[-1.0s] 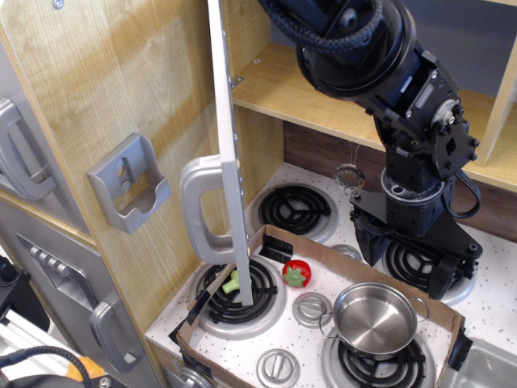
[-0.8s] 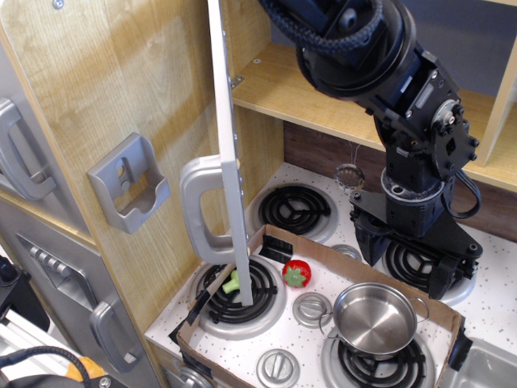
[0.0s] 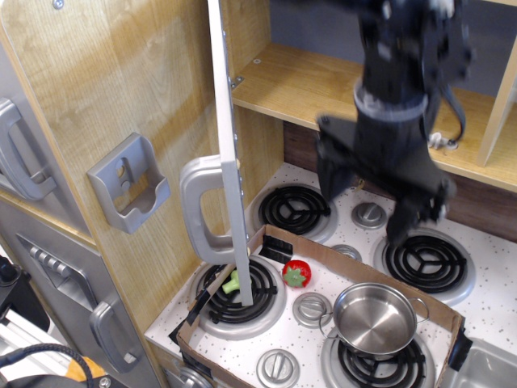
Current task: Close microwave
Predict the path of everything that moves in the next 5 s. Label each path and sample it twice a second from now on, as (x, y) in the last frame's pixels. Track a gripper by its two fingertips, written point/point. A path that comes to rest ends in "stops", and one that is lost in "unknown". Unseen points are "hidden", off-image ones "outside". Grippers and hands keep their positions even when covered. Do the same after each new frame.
gray microwave door: (225, 137) (225, 137) (225, 137) (225, 137) (225, 137) (268, 129) (313, 113) (348, 86) (359, 69) (361, 65) (361, 64)
black robot gripper: (330, 200)/(395, 245) (263, 126)/(325, 173) (183, 68)/(242, 123) (149, 129)/(203, 187) (149, 179)/(202, 234) (211, 178)/(263, 225) (307, 149)/(356, 193) (379, 116)/(425, 155) (423, 89)/(464, 126) (427, 80)/(467, 117) (429, 74)/(469, 111)

